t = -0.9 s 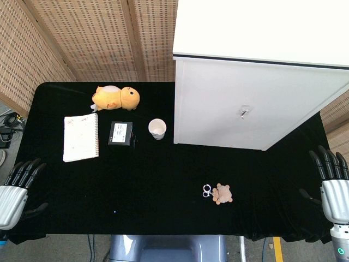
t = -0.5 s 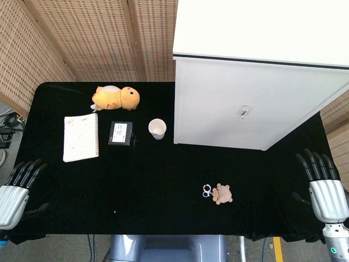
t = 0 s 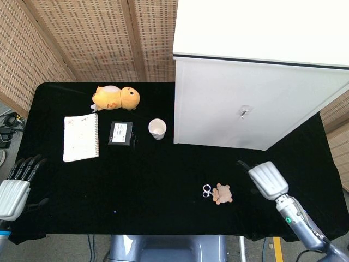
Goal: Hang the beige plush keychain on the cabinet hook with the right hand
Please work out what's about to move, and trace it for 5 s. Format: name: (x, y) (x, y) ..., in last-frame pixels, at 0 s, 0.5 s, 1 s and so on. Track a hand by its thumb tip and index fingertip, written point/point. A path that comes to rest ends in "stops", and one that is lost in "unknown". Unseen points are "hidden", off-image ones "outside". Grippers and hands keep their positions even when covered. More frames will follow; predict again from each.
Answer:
beige plush keychain: (220, 194) (220, 194) (220, 194) (220, 194) (220, 194) (220, 194) (218, 194) (214, 190) (208, 174) (215, 158) (230, 144)
right robot hand: (252, 191)/(238, 162) (210, 185)/(203, 175) (206, 187)/(201, 180) (206, 189)/(201, 182) (206, 189)/(202, 184) (206, 189)/(203, 185) (206, 188)/(202, 184) (205, 183)/(200, 179) (208, 168)/(204, 162) (220, 153)/(215, 146) (239, 140)/(234, 130)

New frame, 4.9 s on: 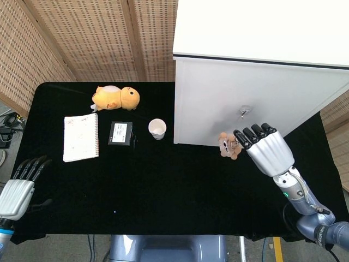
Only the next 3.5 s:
beige plush keychain: (231, 146) (230, 136) (231, 136) (235, 133) (238, 132) (238, 133) (234, 131) (235, 130)
right robot hand: (240, 142)/(235, 132) (236, 131)/(231, 124) (236, 129)/(231, 122) (239, 124)/(233, 118) (241, 120)/(236, 114) (243, 120)/(238, 114) (251, 128)/(246, 117) (269, 150)/(264, 127)

